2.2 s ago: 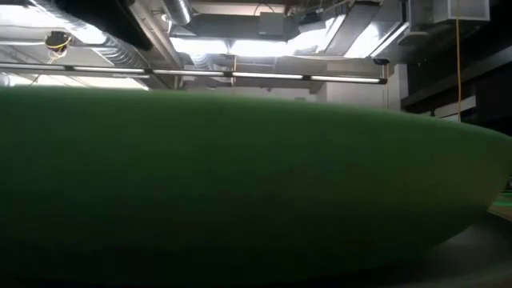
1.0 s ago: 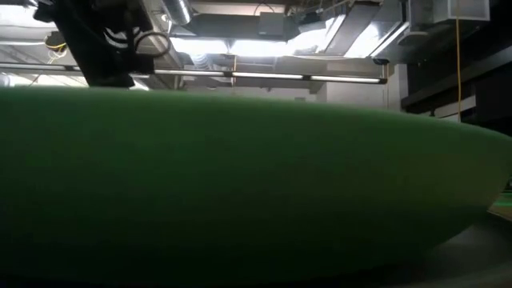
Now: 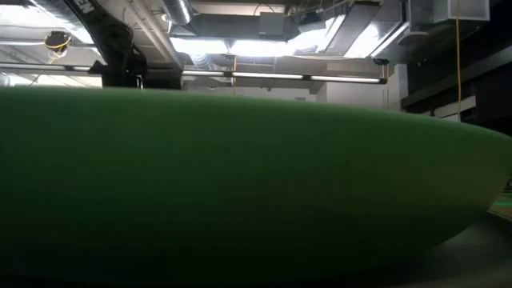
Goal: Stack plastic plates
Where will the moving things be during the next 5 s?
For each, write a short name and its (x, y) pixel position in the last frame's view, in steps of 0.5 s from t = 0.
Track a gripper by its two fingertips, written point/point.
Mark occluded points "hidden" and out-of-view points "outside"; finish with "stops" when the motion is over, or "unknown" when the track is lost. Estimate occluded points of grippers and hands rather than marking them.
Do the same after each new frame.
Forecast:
pink translucent plate: hidden hidden hidden hidden hidden hidden hidden hidden (198, 69) (210, 70) (200, 120)
robot's left gripper: (132, 173)/(133, 178) (133, 176)/(134, 179) (134, 168)/(136, 172) (137, 168)/(138, 171) (138, 173)/(140, 177) (136, 179)/(137, 181) (158, 164)/(158, 164) (188, 109)/(188, 109) (157, 37)/(157, 37) (131, 55)/(131, 55) (140, 86)/(119, 85)

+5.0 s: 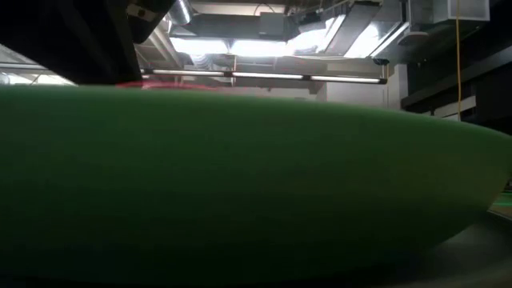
robot's left gripper: (140, 86)/(119, 85) (179, 29)/(166, 30) (196, 126)/(192, 129) (217, 137)/(221, 137) (211, 163)/(219, 161) (216, 179)/(225, 176) (218, 180)/(222, 179) (220, 176)/(221, 176) (225, 135)/(225, 135) (205, 98)/(206, 98) (197, 74)/(197, 73)
robot's right gripper: outside outside outside (259, 12)/(263, 18) (270, 69)/(274, 69) (274, 76)/(277, 76) (274, 85)/(277, 84) (274, 85)/(277, 84) (274, 85)/(277, 84) (275, 80)/(278, 79) (276, 76)/(279, 74)

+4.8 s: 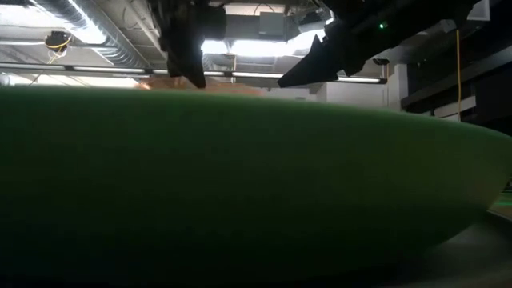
orange translucent plate: (192, 98) (181, 88) hidden hidden hidden hidden hidden hidden hidden hidden hidden
robot's left gripper: (201, 85)/(201, 85) (202, 73)/(202, 72) (206, 127)/(206, 126) (211, 124)/(204, 117) (214, 73)/(202, 63) (204, 72)/(194, 64) (202, 79)/(193, 72) stops
robot's right gripper: (276, 75)/(279, 74) (276, 76)/(279, 75) (277, 77)/(280, 76) (277, 77)/(280, 76) (275, 76)/(277, 76) (285, 91)/(290, 90) (396, 141)/(390, 138) (457, 150)/(447, 142) (476, 189)/(469, 179) (468, 191)/(467, 190) (425, 169)/(425, 169)

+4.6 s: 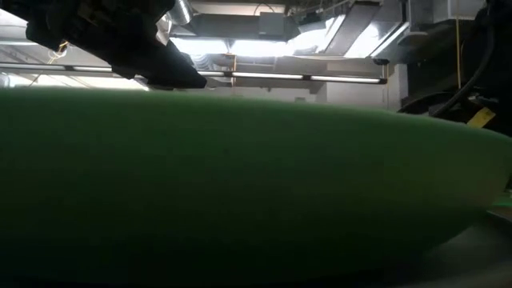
yellow translucent plate: hidden hidden (305, 86) (222, 53) (196, 61) hidden hidden hidden hidden hidden hidden
robot's left gripper: (203, 81)/(194, 74) (201, 80)/(192, 72) (180, 44)/(168, 31) (172, 32)/(160, 17) (167, 27)/(155, 12) (166, 27)/(153, 10) (167, 27)/(154, 11) (167, 27)/(155, 12) (174, 32)/(164, 19) (175, 33)/(166, 21) (175, 36)/(165, 25)
robot's right gripper: (466, 191)/(466, 190) (410, 158)/(409, 158) (332, 55)/(332, 55) (283, 12)/(283, 12) (263, 40)/(262, 40) (268, 53)/(252, 61) (312, 50)/(300, 54) (336, 97)/(329, 98) (357, 139)/(356, 138) (369, 154)/(374, 151) (375, 158)/(384, 155)

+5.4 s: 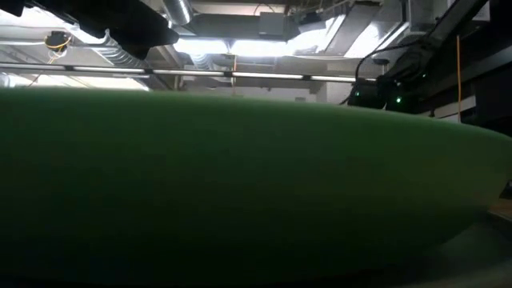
blue translucent plate: hidden hidden hidden hidden (293, 101) (258, 67) (204, 61) (190, 99) hidden hidden hidden
robot's left gripper: (176, 38)/(166, 27) (176, 38)/(166, 27) (175, 36)/(165, 24) (169, 7)/outside outside outside outside outside outside outside (187, 24)/(184, 18)
robot's right gripper: (376, 176)/(385, 172) (382, 181)/(385, 180) (367, 175)/(367, 175) (342, 159)/(342, 159) (317, 103)/(317, 103) (291, 22)/(291, 22) (238, 34)/(238, 34) (238, 91)/(237, 91) (259, 60)/(242, 74) (327, 13)/(313, 26) (341, 29)/(335, 38)

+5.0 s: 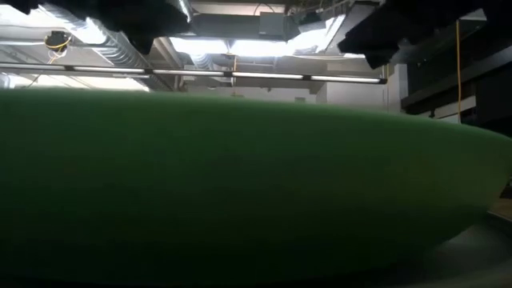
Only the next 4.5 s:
robot's left gripper: (187, 24)/(184, 18) (163, 19)/(162, 18) (127, 26)/(127, 26) (133, 56)/(133, 55) (130, 67)/(130, 67) (134, 68)/(134, 68) stops
robot's right gripper: (341, 29)/(335, 38) (373, 28)/(373, 28) (389, 34)/(389, 34) (407, 33)/(407, 33) (424, 40)/(424, 40) (431, 47)/(431, 47) stops

